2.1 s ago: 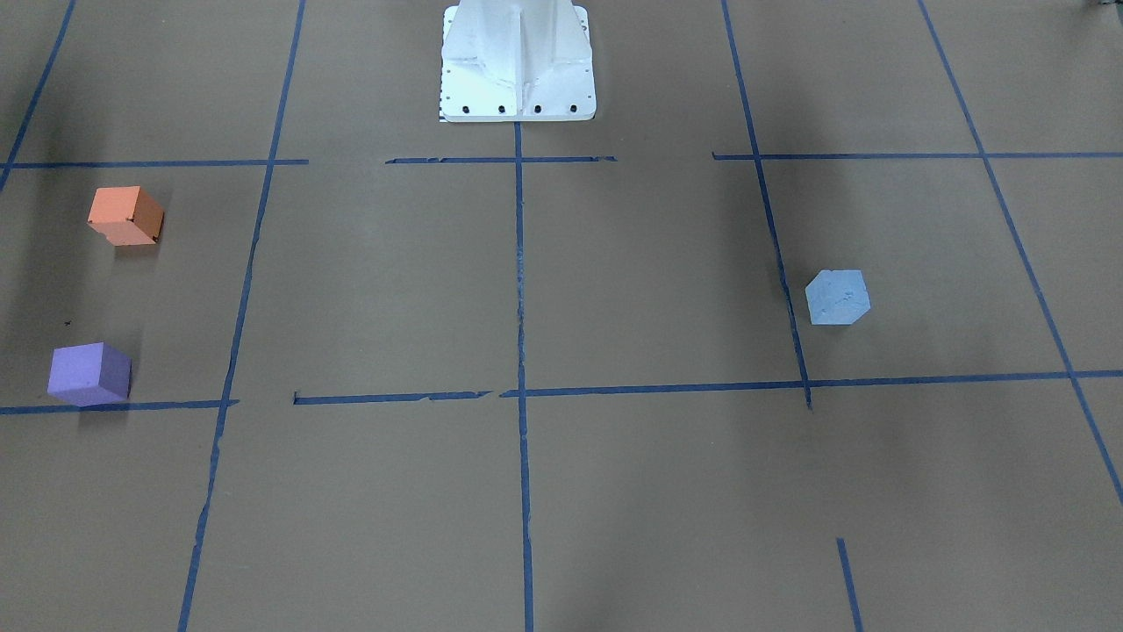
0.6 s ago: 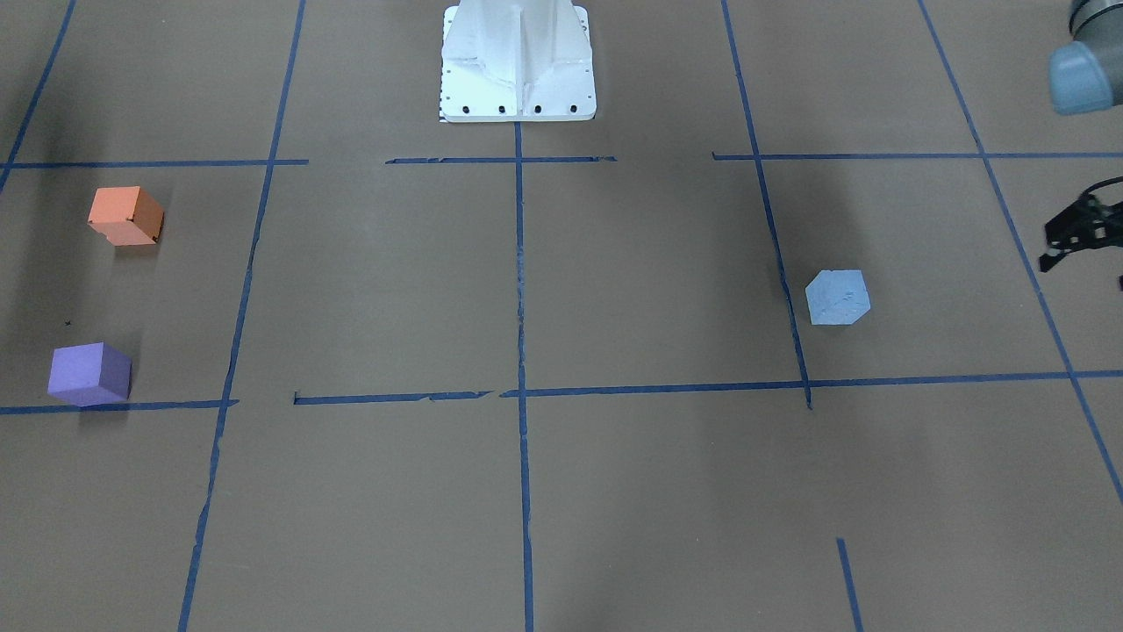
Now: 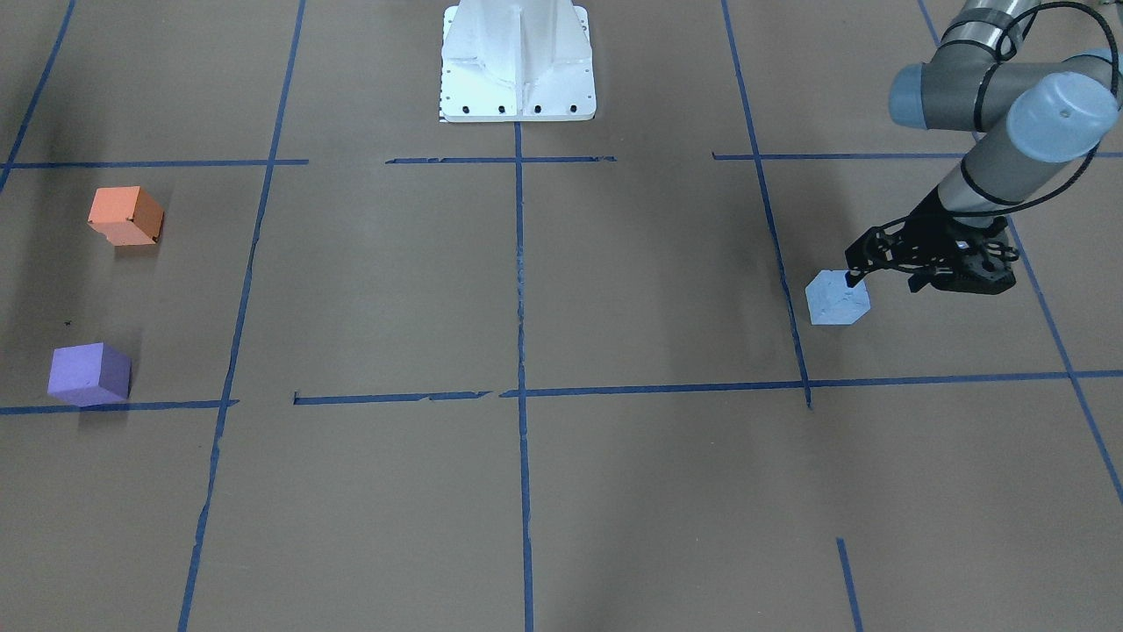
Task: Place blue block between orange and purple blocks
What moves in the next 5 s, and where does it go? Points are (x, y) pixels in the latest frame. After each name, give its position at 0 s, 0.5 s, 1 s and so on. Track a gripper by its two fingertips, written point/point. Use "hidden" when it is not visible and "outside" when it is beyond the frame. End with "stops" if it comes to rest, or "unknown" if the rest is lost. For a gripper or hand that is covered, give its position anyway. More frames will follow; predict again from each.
light blue block: (837, 297) (837, 297) (837, 297) (837, 297) (804, 282) (707, 262) (607, 262) (551, 262) (540, 264) (530, 266) (523, 267)
robot's left gripper: (914, 289)/(854, 284) (867, 296)/(809, 293) (870, 303)/(813, 302) (871, 301)/(815, 300) (846, 285)/(808, 287) (719, 263)/(680, 264) (580, 265)/(542, 266) (544, 275)/(506, 275) (572, 274)/(510, 274) (738, 274)/(668, 267) (1051, 272)/(970, 257)

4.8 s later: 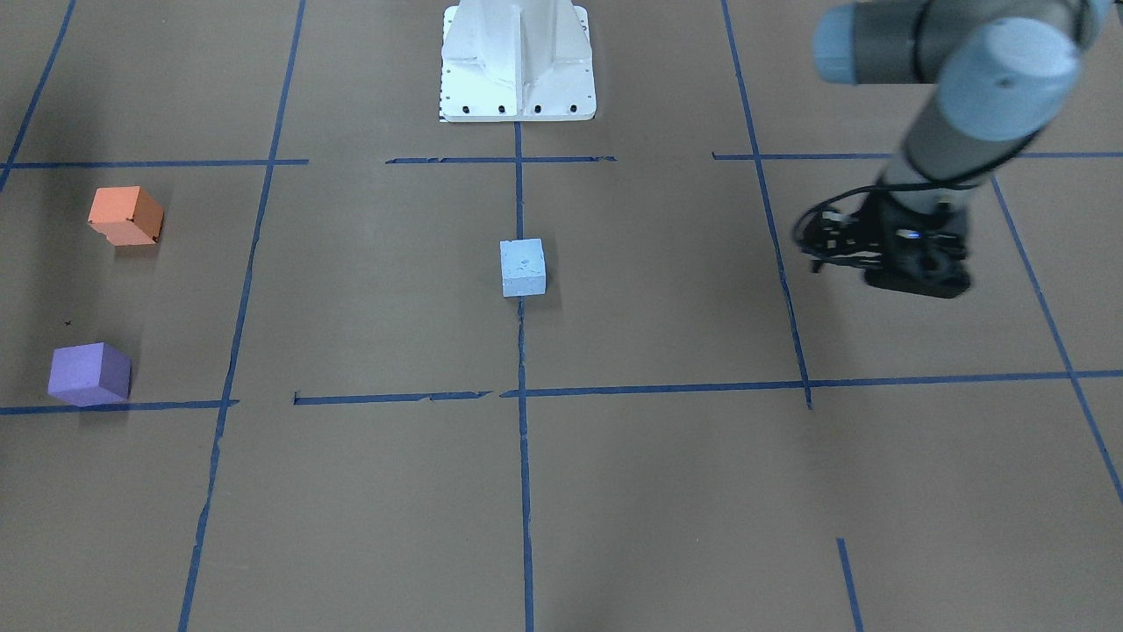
light blue block: (523, 267) (523, 267) (523, 267) (523, 267) (523, 267) (523, 267) (522, 269) (522, 270) (463, 274) (302, 284) (153, 292)
robot's left gripper: (928, 280)/(851, 267) outside/(1114, 217) outside outside outside stops
robot's right gripper: outside (80, 236)/(5, 251) (325, 237)/(255, 248) (483, 235)/(417, 242) (548, 247)/(485, 249) (550, 247)/(490, 250) (552, 259)/(493, 264) (543, 265)/(499, 269) (495, 284)/(455, 286) (319, 299)/(277, 301) (191, 287)/(150, 290)

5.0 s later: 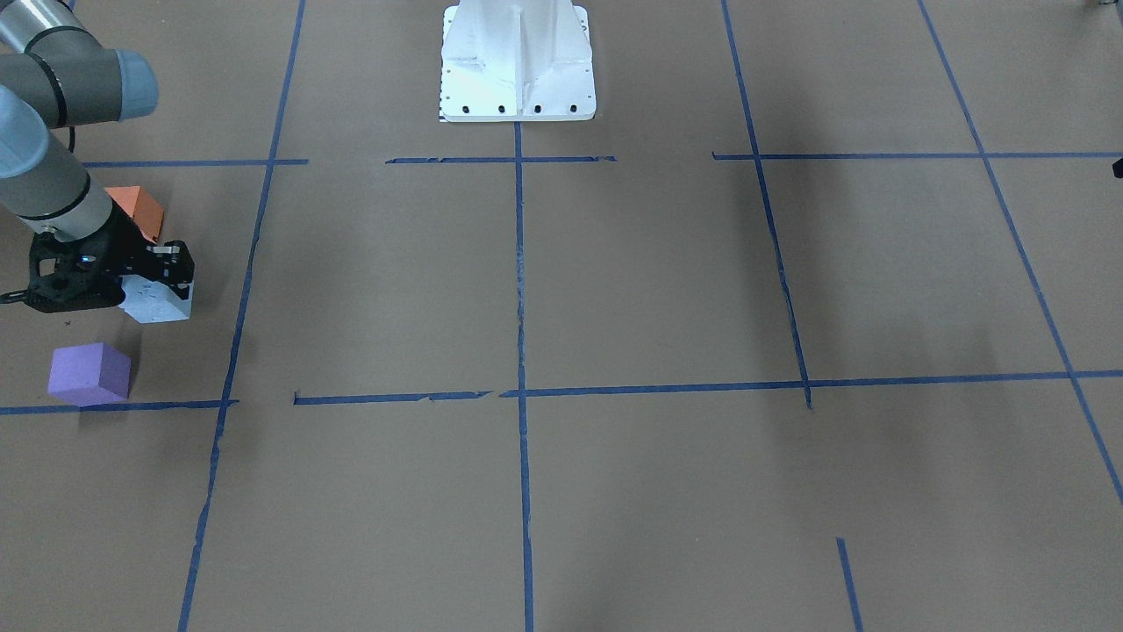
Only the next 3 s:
light blue block: (156, 293) (123, 283) (100, 276) stops
robot's right gripper: (200, 289)/(158, 293) (145, 269)/(105, 273) (148, 269)/(90, 274) (70, 265)/(2, 271) outside outside outside

